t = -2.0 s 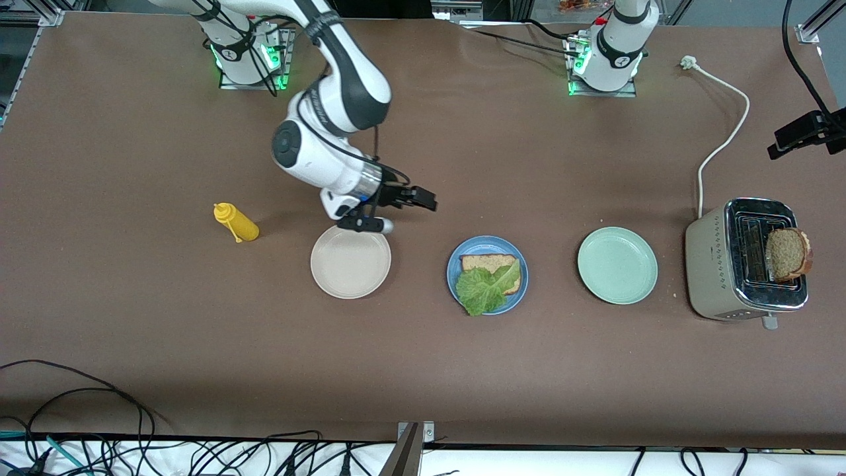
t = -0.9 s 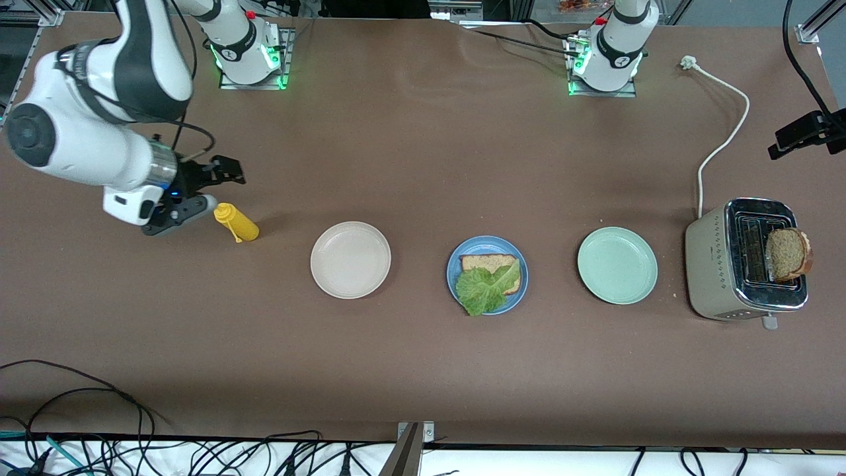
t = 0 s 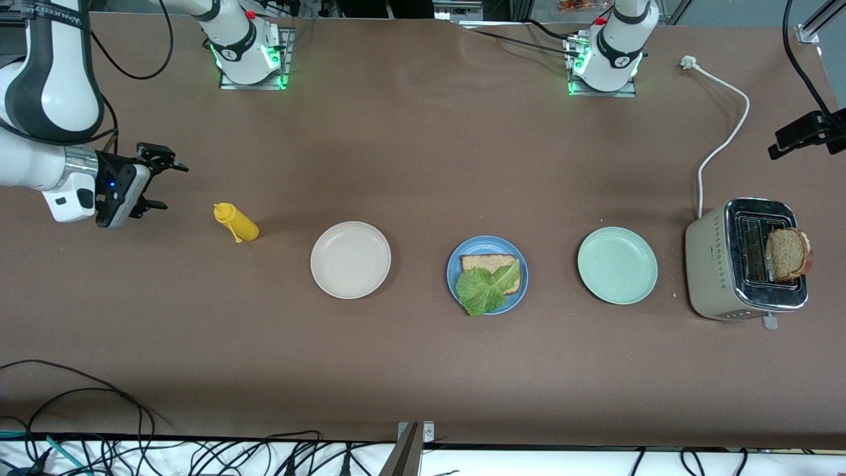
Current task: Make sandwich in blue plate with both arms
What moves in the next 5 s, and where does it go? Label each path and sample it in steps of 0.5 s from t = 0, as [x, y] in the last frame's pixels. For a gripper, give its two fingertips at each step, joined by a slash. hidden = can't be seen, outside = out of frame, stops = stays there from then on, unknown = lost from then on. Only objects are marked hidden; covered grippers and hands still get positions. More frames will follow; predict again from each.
yellow mustard bottle: [237, 222] [237, 222] [237, 222] [237, 222] [240, 227] [245, 235] [271, 244] [313, 255] [354, 265] [369, 256] [383, 247]
robot's right gripper: [165, 204]/[185, 170] [177, 209]/[188, 171] [207, 222]/[210, 185] [222, 231]/[224, 195] [236, 235]/[236, 201] [249, 231]/[249, 216] [264, 257]/[264, 246] [299, 273]/[300, 270] [347, 268]/[349, 265] [386, 251]/[388, 248] [391, 251]/[392, 249]

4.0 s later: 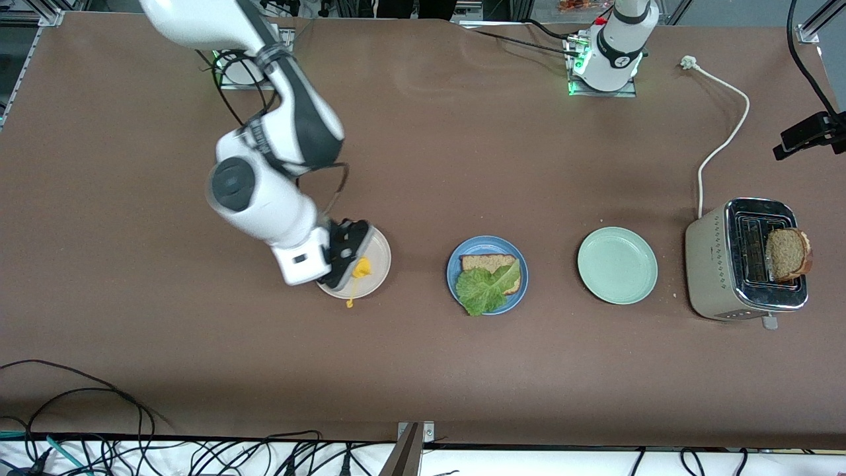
yellow mustard bottle: [356, 266] [370, 256] [384, 246] [398, 237] [417, 243] [417, 254] [415, 261] [414, 264] [411, 261] [381, 216] [331, 191]
robot's left gripper: [777, 154]/[832, 148] [778, 154]/[832, 148] [778, 154]/[832, 148] [778, 154]/[832, 148] [778, 154]/[833, 148] [779, 154]/[834, 148] [780, 154]/[834, 148] [781, 154]/[835, 148] [781, 154]/[835, 148] [789, 158]/[839, 151] [790, 180]/[836, 171]
robot's right gripper: [350, 267]/[351, 265] [387, 250]/[389, 248] [391, 250]/[392, 249] [403, 244]/[403, 242] [425, 251]/[425, 250] [419, 263]/[419, 262] [420, 268]/[420, 266] [421, 269]/[421, 267] [418, 269]/[418, 267] [396, 226]/[397, 223] [338, 192]/[340, 190]

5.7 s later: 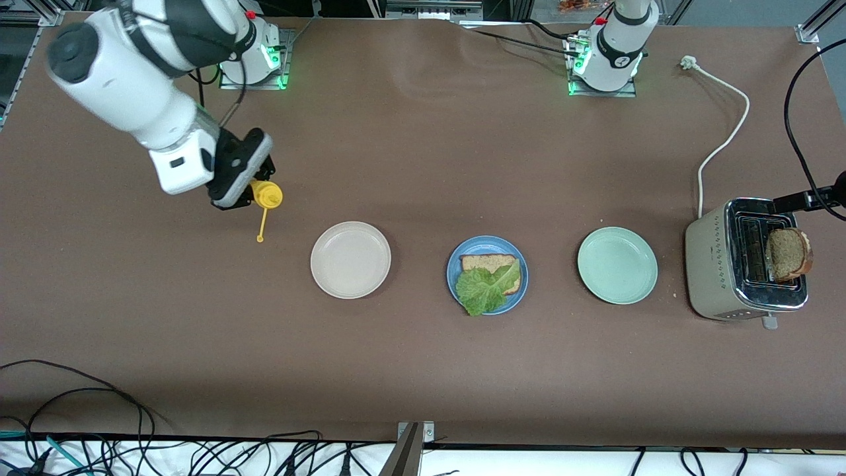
yellow mustard bottle: [262, 193] [249, 208] [252, 222] [239, 224] [229, 220] [231, 214] stops
brown bread slice: [789, 254] [789, 254] [789, 254] [789, 254] [789, 254] [795, 252] [811, 233] [798, 226] [712, 233] [607, 239] [546, 247]
robot's left gripper: [771, 209]/[817, 202] [786, 237]/[833, 236] [780, 245]/[823, 244] [780, 245]/[818, 244] [793, 245]/[800, 245] [807, 246]/[813, 246] [835, 213]/[839, 214] [845, 206]/outside [761, 221]/[766, 221] [627, 226]/[631, 227] [521, 237]/[524, 237]
robot's right gripper: [268, 201]/[270, 198] [256, 215]/[257, 212] [268, 222]/[269, 219] [249, 229]/[249, 227] [239, 223]/[240, 220] [241, 214]/[241, 212] [241, 211]/[242, 208] [240, 215]/[241, 205] [218, 237]/[225, 203] [178, 234]/[185, 197] [134, 220]/[150, 184]

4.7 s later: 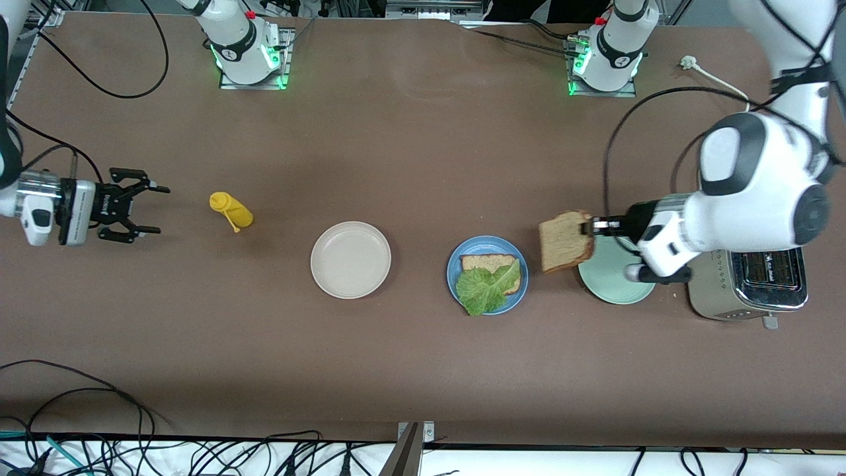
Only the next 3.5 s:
brown bread slice: [566, 241] [535, 251] [504, 260] [481, 269] [487, 270] stops
robot's left gripper: [586, 228]/[589, 228] [501, 244]/[503, 244] [489, 253]/[491, 253] [496, 266]/[507, 263] [509, 275]/[525, 273] [524, 280]/[544, 276] [577, 259]/[608, 261] [638, 226]/[681, 232]
robot's right gripper: [163, 229]/[171, 193] [125, 212]/[148, 177] [114, 191]/[160, 168] [97, 196]/[150, 185] [82, 195]/[139, 188] [87, 196]/[142, 190] [89, 194]/[144, 191] [94, 193]/[148, 191]

